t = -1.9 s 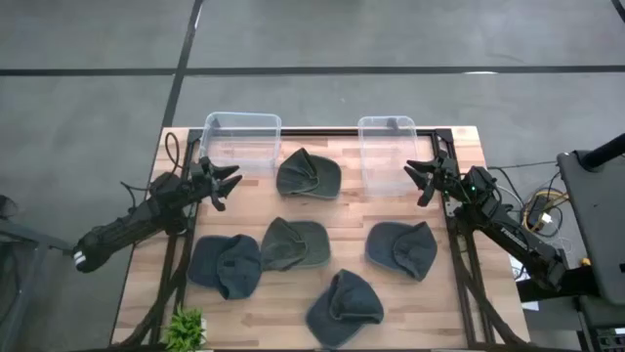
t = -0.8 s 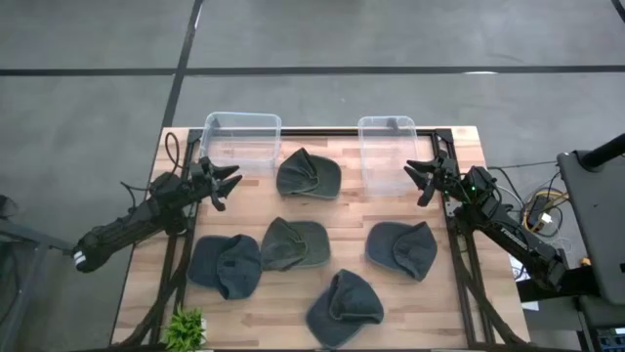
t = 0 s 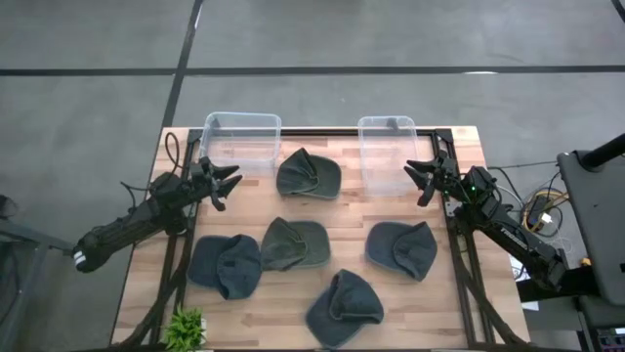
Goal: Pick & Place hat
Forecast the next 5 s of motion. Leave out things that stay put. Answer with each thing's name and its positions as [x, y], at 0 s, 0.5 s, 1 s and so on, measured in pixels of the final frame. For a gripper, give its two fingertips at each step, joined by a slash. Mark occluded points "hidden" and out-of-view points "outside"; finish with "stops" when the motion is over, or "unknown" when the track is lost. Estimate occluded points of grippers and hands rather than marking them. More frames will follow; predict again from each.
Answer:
navy baseball cap: [401, 250] [401, 250] [401, 250] [401, 250] [401, 250] [401, 250] [401, 250] [401, 250] [401, 249] [396, 238] [372, 230]
robot's right gripper: [404, 167]/[406, 162] [404, 166]/[406, 162] [405, 166]/[407, 161] [409, 185]/[407, 180] [418, 206]/[413, 200] [386, 228]/[383, 220] [377, 259]/[376, 248] [384, 269]/[383, 253] [384, 267]/[383, 257] [390, 253]/[390, 253] [371, 260]/[370, 260]

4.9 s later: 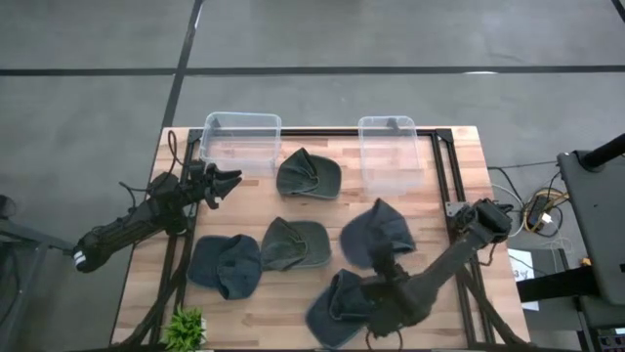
navy baseball cap: [377, 234] [351, 217] [333, 193] [318, 183] [312, 183] [311, 183] [310, 182] [295, 156] [280, 130] [288, 130] [294, 131]
robot's left gripper: [243, 175]/[243, 180] [244, 180]/[243, 184] [248, 184]/[246, 188] [264, 187]/[264, 192] [278, 184]/[278, 190] [285, 187]/[286, 193] [287, 187]/[287, 188] [275, 166]/[275, 166] [269, 148]/[269, 149] [283, 146]/[283, 146] [282, 150]/[282, 150]
robot's right gripper: [375, 259]/[375, 259] [354, 244]/[354, 244] [336, 220]/[336, 220] [323, 209]/[323, 209] [321, 210]/[321, 210] [319, 210]/[319, 210] [317, 208]/[317, 208] [338, 194]/[341, 183] [337, 198]/[340, 181] [320, 188]/[324, 172] [332, 168]/[337, 156]

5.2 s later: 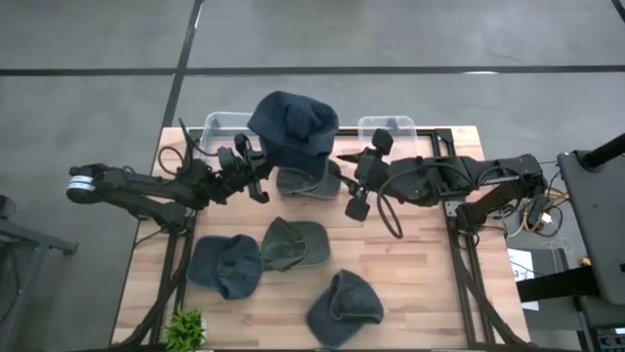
navy baseball cap: [294, 132] [292, 130] [292, 128] [295, 128] [298, 126] [334, 113] [367, 101] [384, 100] [382, 123] [376, 145] [377, 156]
robot's left gripper: [281, 149]/[281, 149] [279, 145]/[279, 146] [280, 147]/[280, 147] [283, 148]/[283, 149] [282, 147]/[283, 150] [281, 144]/[286, 156] [287, 152]/[292, 164] stops
robot's right gripper: [332, 169]/[337, 156] [327, 177]/[331, 164] [324, 168]/[329, 156] [325, 159]/[327, 154] [330, 156]/[330, 156] [353, 142]/[353, 142] [405, 115]/[405, 115] [411, 114]/[412, 114] [406, 129]/[407, 129] [394, 143]/[394, 143] [392, 150]/[394, 149]

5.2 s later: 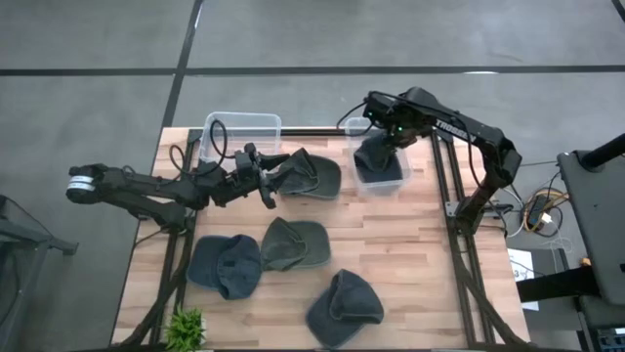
navy baseball cap: [344, 308] [344, 308] [344, 308] [344, 308] [344, 308] [344, 308] [344, 308] [344, 308] [345, 308] [346, 308] [352, 282]
robot's left gripper: [289, 156]/[294, 167] [295, 171]/[298, 182] [295, 211]/[296, 219] [301, 248]/[302, 258] [317, 273]/[320, 285] [320, 279]/[324, 290] [320, 289]/[324, 301] [320, 288]/[324, 299] [320, 293]/[324, 304] [323, 301]/[325, 306] [330, 285]/[330, 286]
robot's right gripper: [390, 151]/[397, 148] [396, 150]/[404, 144] [385, 161]/[391, 153] [375, 175]/[380, 165] stops

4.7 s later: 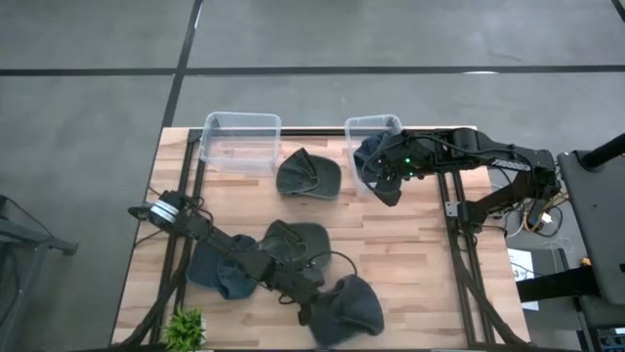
navy baseball cap: [347, 311] [355, 263] [355, 209] [337, 148] [322, 105] [319, 100] [317, 93] [316, 85] [315, 82] [310, 92] [345, 77]
robot's left gripper: [322, 299]/[323, 300] [333, 267]/[333, 268] [318, 207]/[318, 207] [303, 152]/[304, 152] [291, 116]/[291, 117] [290, 113]/[290, 113] [287, 104]/[287, 104] [290, 104]/[290, 104] [296, 113]/[297, 114] [289, 106]/[294, 113] [287, 110]/[295, 121]
robot's right gripper: [372, 175]/[377, 166] [369, 173]/[373, 164] [363, 157]/[365, 148] [376, 152]/[377, 141] [360, 162]/[361, 152] [344, 149]/[345, 139] [340, 148]/[342, 137] [336, 131]/[340, 121] [343, 118]/[344, 117] [348, 120]/[348, 119] [385, 92]/[385, 92]

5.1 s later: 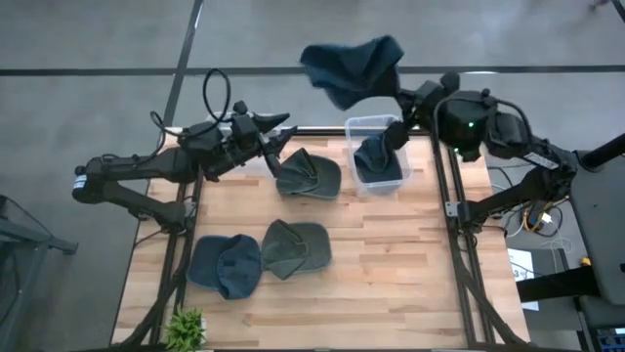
navy baseball cap: [355, 72] [373, 81] [375, 110] [371, 130] [369, 146] [369, 151] stops
robot's left gripper: [289, 115]/[296, 126] [293, 129]/[300, 140] [294, 132]/[300, 142] [295, 133]/[301, 144] [295, 133]/[301, 144] [295, 133]/[301, 144] [293, 151]/[299, 161] [277, 189]/[280, 200] [251, 209]/[255, 219] [246, 225]/[249, 235] [245, 234]/[247, 243]
robot's right gripper: [392, 92]/[392, 92] [407, 107]/[407, 106] [403, 129]/[403, 129] [393, 148]/[393, 148] [391, 160]/[391, 160] [390, 158]/[396, 155] [386, 146]/[395, 138] [367, 163]/[372, 150] [351, 182]/[355, 169] [347, 187]/[350, 173] [346, 187]/[350, 173]

